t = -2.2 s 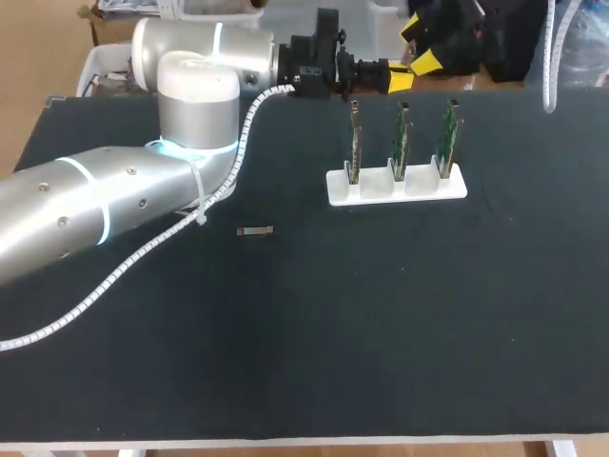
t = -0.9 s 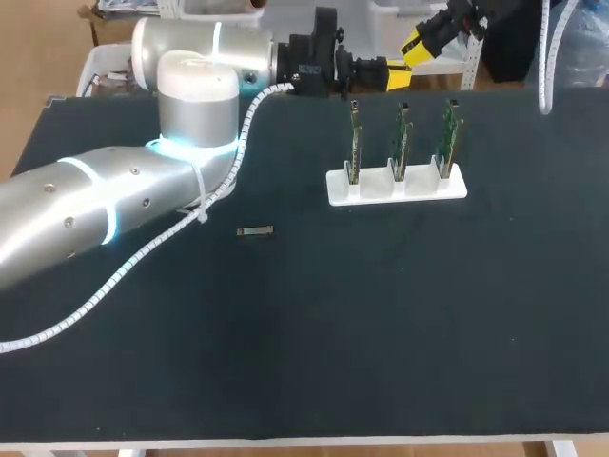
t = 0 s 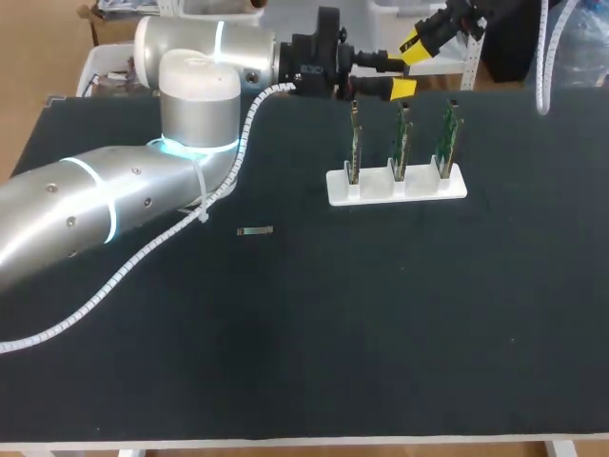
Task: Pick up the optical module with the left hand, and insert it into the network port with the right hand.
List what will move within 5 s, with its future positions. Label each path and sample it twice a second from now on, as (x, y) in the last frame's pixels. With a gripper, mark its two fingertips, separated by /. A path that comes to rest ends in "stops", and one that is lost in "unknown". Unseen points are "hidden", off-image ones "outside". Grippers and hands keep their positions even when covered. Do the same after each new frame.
small silver optical module: (406, 62) (406, 62) (406, 62) (405, 62) (406, 63) (407, 64) (407, 64) (408, 70) (411, 78) (411, 83) (410, 86)
robot's left gripper: (409, 66)/(414, 86) (401, 62)/(408, 92) (374, 65)/(380, 95) (372, 68)/(379, 101) (365, 66)/(372, 100) stops
robot's right gripper: (403, 58)/(402, 53) (404, 57)/(403, 52) (406, 56)/(404, 51) (403, 55)/(401, 50) (404, 57)/(402, 52) (405, 57)/(403, 53) (406, 57)/(404, 52) (407, 64)/(405, 59) (410, 70)/(407, 66) (410, 73)/(408, 69) (407, 78)/(405, 73)

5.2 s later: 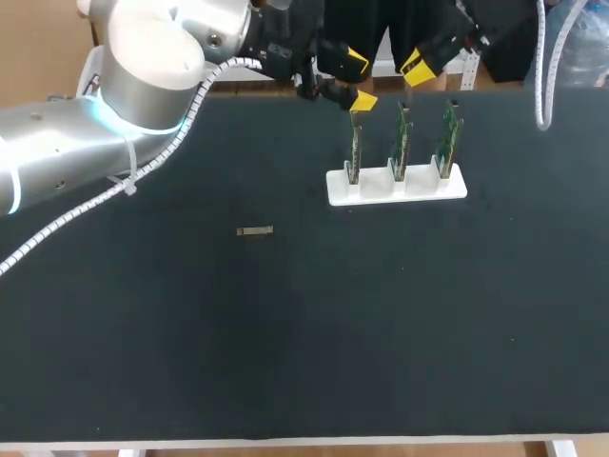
robot's right gripper: (407, 79)/(404, 75) (406, 79)/(404, 74) (405, 80)/(403, 75) (403, 80)/(401, 75) (401, 84)/(400, 79) (401, 87)/(400, 83) (402, 88)/(401, 84) (403, 89)/(401, 85) (404, 90)/(402, 85) (408, 99)/(399, 81) (413, 91)/(400, 63)

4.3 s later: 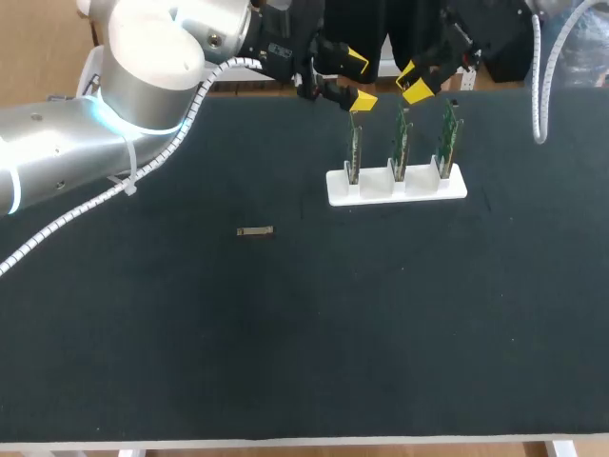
small silver optical module: (405, 96) (406, 96) (406, 97) (406, 97) (406, 97) (406, 103) (405, 107) stops
robot's right gripper: (405, 96)/(400, 86) (410, 99)/(398, 72) (414, 83)/(402, 57) (404, 69)/(402, 64) (400, 77)/(400, 77) (401, 85)/(401, 85) (402, 91)/(402, 91) (403, 97)/(402, 97) stops

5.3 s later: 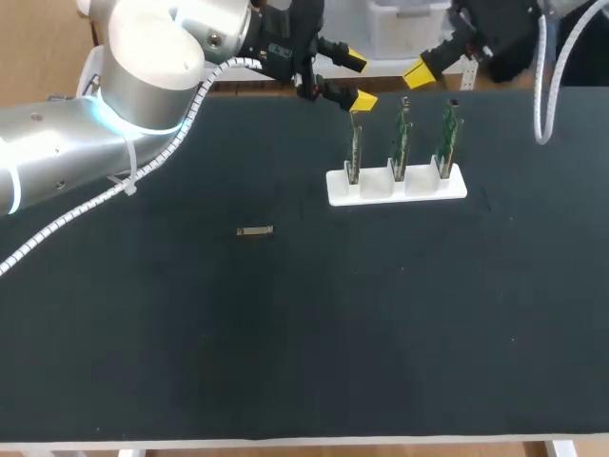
robot's left gripper: (365, 67)/(372, 101) (365, 67)/(372, 101) (365, 67)/(372, 101) (365, 67)/(372, 101) (365, 67)/(372, 101) (365, 67)/(372, 101) (364, 67)/(371, 102) (341, 61)/(346, 97) (289, 70)/(286, 106) (255, 118)/(253, 155) (244, 147)/(242, 187)
robot's right gripper: (407, 81)/(407, 81) (448, 63)/(448, 63) (480, 70)/(480, 70) (491, 76)/(491, 76) (490, 81)/(490, 81) (495, 88)/(484, 74) (500, 94)/(479, 68) stops

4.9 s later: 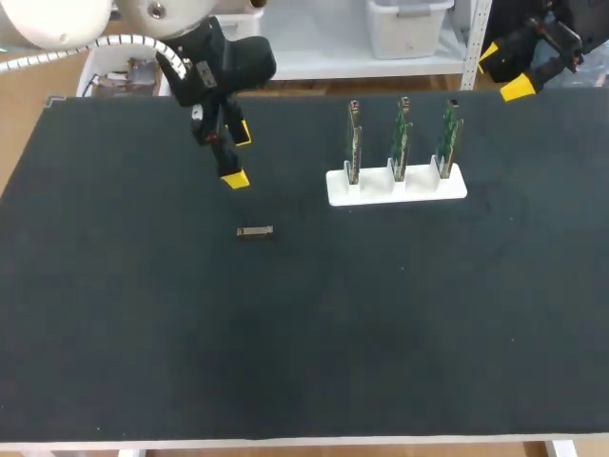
robot's left gripper: (243, 142)/(240, 182) (247, 172)/(244, 214) (252, 190)/(248, 232) (248, 199)/(249, 242) (248, 210)/(249, 254) (249, 211)/(250, 253) (245, 211)/(250, 252) (245, 216)/(249, 257) (247, 218)/(250, 259) (243, 219)/(246, 260) (246, 230)/(247, 249)

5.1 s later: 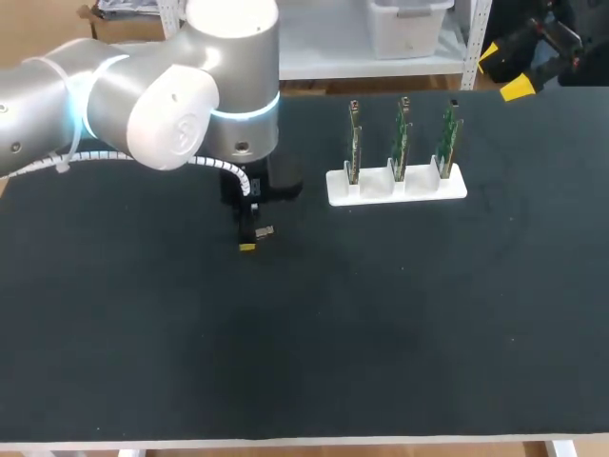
small silver optical module: (256, 234) (266, 216) (278, 163) (290, 109) (322, 66) (355, 38) (391, 31) (419, 31) (434, 37) (442, 39) (447, 46)
robot's left gripper: (246, 232)/(247, 246) (256, 227)/(257, 233) (266, 169)/(268, 175) (276, 102)/(279, 107) (315, 72)/(317, 76) (355, 49)/(357, 54) (393, 45)/(394, 50) (422, 44)/(422, 49) (433, 49)/(434, 54) (440, 53)/(441, 58) (443, 61)/(444, 66)

